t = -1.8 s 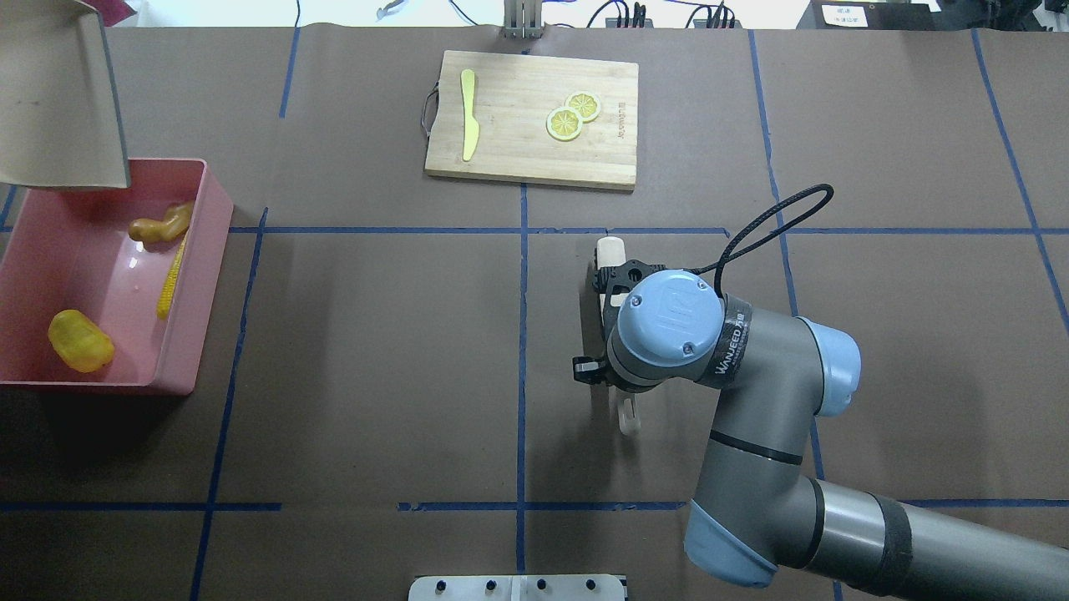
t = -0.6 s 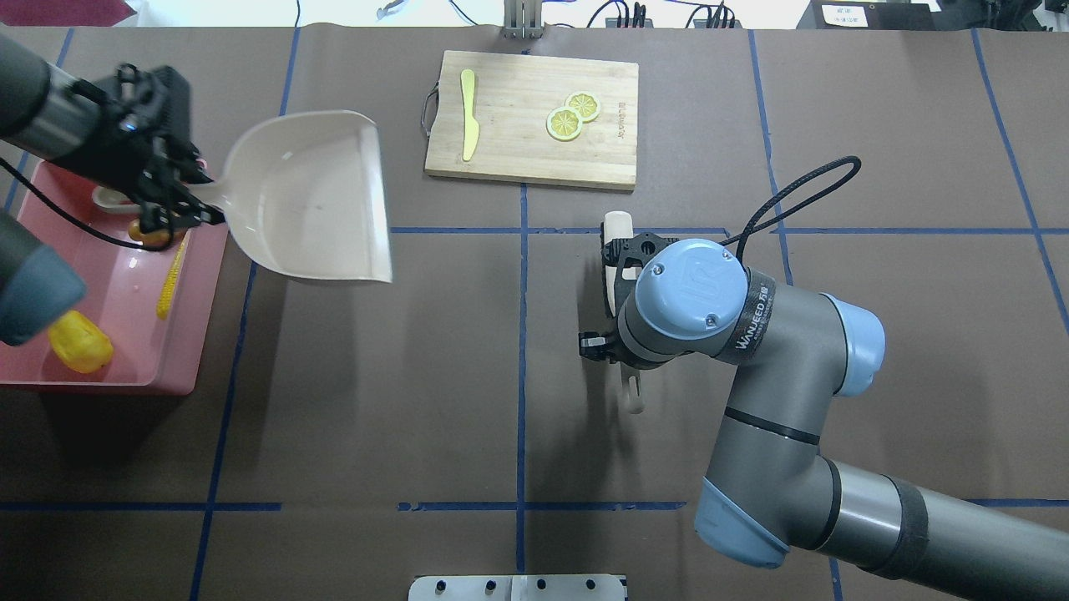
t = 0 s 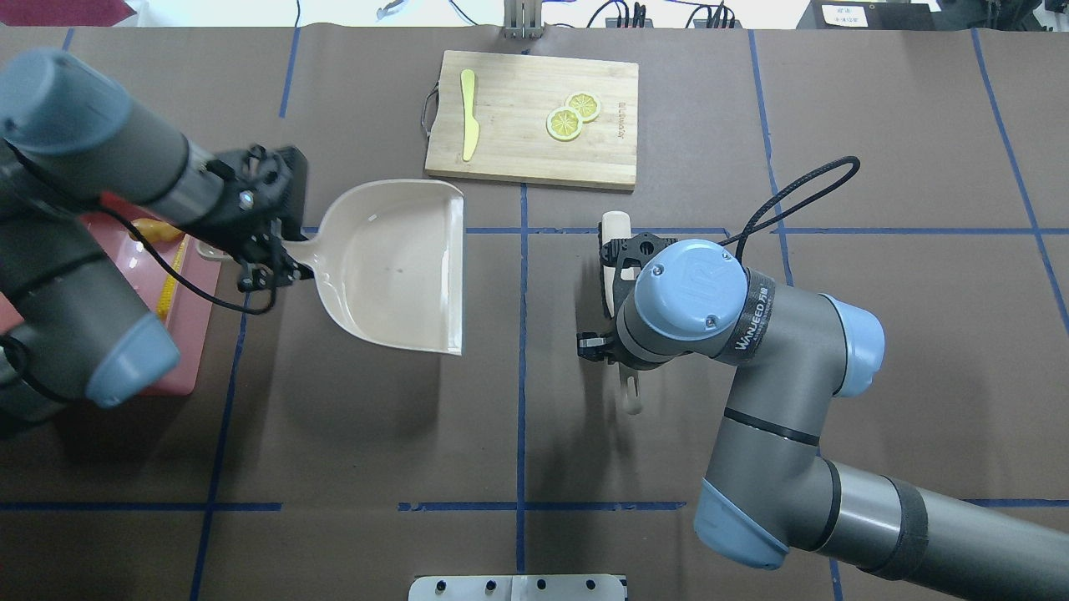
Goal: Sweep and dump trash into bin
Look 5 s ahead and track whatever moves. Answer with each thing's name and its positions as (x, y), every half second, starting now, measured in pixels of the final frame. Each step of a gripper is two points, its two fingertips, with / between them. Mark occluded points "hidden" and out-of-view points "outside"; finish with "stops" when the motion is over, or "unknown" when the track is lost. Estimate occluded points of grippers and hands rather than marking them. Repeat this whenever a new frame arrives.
beige dustpan: (374, 264) (416, 318) (428, 336) (439, 345) stops
robot's left gripper: (322, 262)/(319, 285) (361, 308)/(359, 331) (378, 334)/(376, 357) (384, 336)/(382, 359) (389, 321)/(385, 370) (383, 295)/(379, 360) (342, 249)/(343, 317) (233, 157)/(250, 222) (67, 115)/(103, 172) outside outside

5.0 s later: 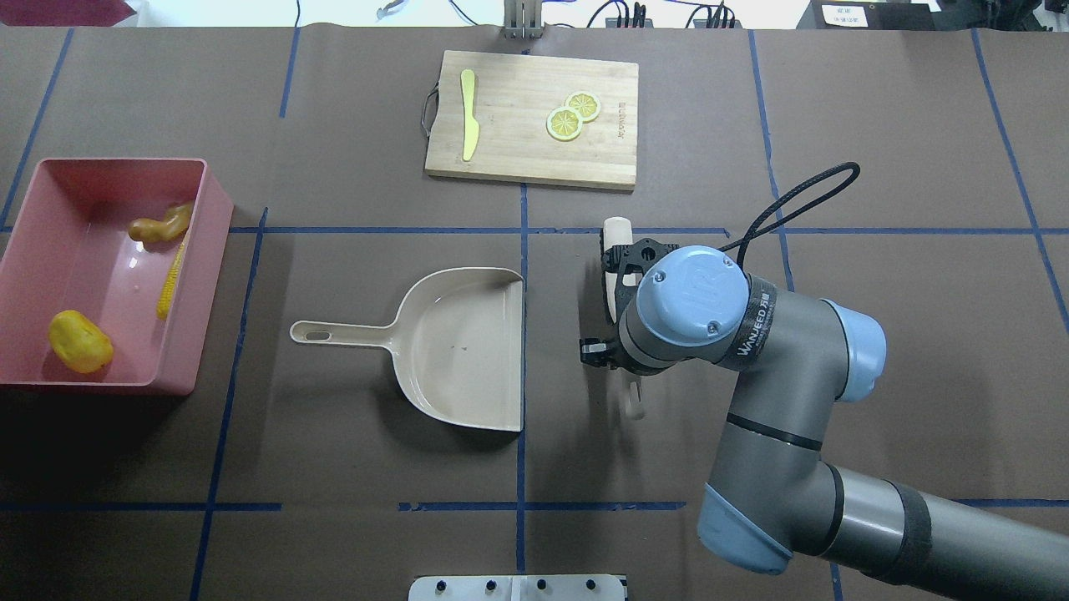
white hand brush with black bristles: (623, 305) (629, 303) (634, 300) (679, 290) (779, 280) (907, 277) (990, 312) (1009, 327) (1013, 334) (1008, 336) (1000, 336)
robot's right gripper: (612, 362)/(630, 362) (616, 358)/(635, 358) (619, 357)/(637, 357) (658, 355)/(677, 354) (760, 331)/(779, 328) (906, 337)/(924, 333) (988, 372)/(1007, 370) (1004, 388)/(1022, 387) (1011, 395)/(1029, 394) (1002, 394)/(1033, 392) (1006, 360)/outside

